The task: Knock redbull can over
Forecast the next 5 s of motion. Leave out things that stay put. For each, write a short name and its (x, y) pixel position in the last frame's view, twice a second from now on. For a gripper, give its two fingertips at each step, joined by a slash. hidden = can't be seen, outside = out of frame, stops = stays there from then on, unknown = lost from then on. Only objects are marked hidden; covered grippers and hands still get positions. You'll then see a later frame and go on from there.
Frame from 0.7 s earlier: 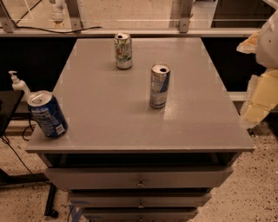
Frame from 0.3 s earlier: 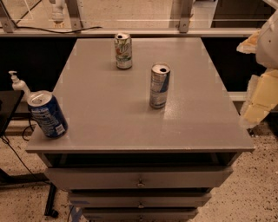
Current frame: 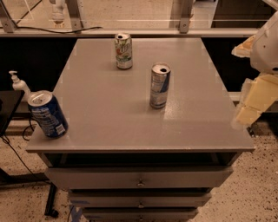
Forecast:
slim blue and silver Red Bull can: (160, 86) (160, 86) (160, 86) (160, 86) (160, 86) (160, 86) (160, 86) (159, 85) (161, 84) (165, 70) (169, 55)
robot gripper: (236, 126)/(232, 52) (207, 124)/(212, 59) (182, 115)/(196, 60) (175, 111)/(192, 62) (169, 108)/(188, 61) (163, 104)/(183, 60) (154, 99)/(177, 59) (151, 90)/(178, 55) (151, 78)/(179, 48) (151, 69)/(180, 41) (154, 73)/(183, 46)

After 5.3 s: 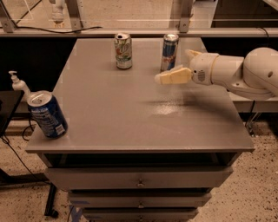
slim blue and silver Red Bull can: (169, 53) (169, 53) (169, 53) (169, 53) (169, 53) (169, 53) (169, 53) (169, 53) (169, 53) (168, 54) (153, 63)
robot gripper: (156, 79)/(186, 52) (158, 78)/(188, 51) (165, 77)/(195, 49) (165, 75)/(195, 47) (166, 73)/(195, 44) (164, 71)/(192, 43) (159, 70)/(186, 42) (156, 70)/(182, 42) (155, 68)/(180, 39) (153, 71)/(177, 38) (146, 78)/(167, 42)

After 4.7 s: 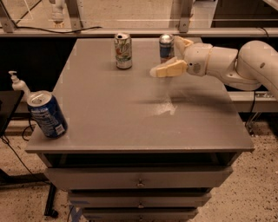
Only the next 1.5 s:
slim blue and silver Red Bull can: (167, 54) (146, 68) (137, 75) (135, 77)
robot gripper: (152, 72)/(175, 39) (143, 81)/(163, 44) (141, 86)/(162, 47) (143, 88)/(164, 48)

